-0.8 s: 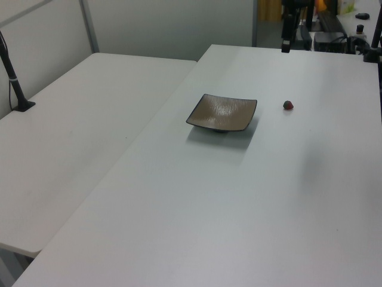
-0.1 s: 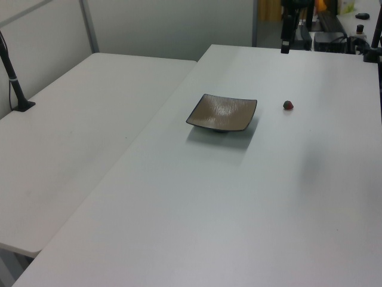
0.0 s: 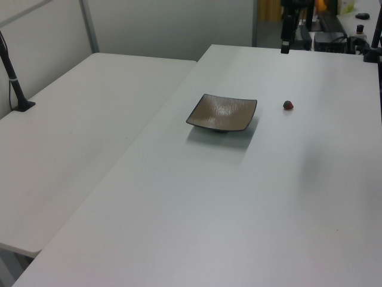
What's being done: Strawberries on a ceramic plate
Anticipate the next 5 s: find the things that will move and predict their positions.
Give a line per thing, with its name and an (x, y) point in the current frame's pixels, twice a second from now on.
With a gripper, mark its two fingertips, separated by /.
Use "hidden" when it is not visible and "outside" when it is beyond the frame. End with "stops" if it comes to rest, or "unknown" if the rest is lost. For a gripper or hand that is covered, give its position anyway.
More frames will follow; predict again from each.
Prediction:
gripper: (290, 44)/(285, 54) (289, 44)/(286, 55) (285, 43)/(293, 53) (288, 47)/(297, 56) (287, 59)/(296, 68) (283, 76)/(290, 86) (279, 88)/(286, 99) (283, 95)/(290, 107) (283, 98)/(290, 109) (286, 103)/(289, 109) (286, 103)/(288, 107)

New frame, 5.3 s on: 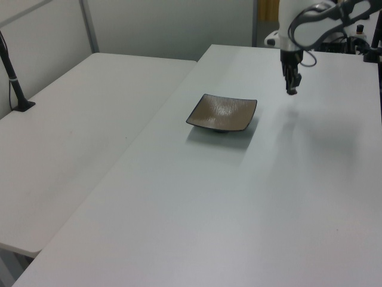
small red strawberry: (292, 90) (300, 63) (295, 51) (277, 53) (249, 68) (232, 87) (226, 102) (223, 110) (223, 119) stops
gripper: (289, 91)/(292, 95) (298, 63)/(301, 67) (293, 50)/(295, 53) (278, 52)/(278, 55) (247, 66)/(246, 69) (232, 85)/(230, 88) (227, 101)/(225, 105) (223, 107)/(221, 111) (225, 96)/(220, 108) (261, 55)/(257, 64) (298, 30)/(292, 36)

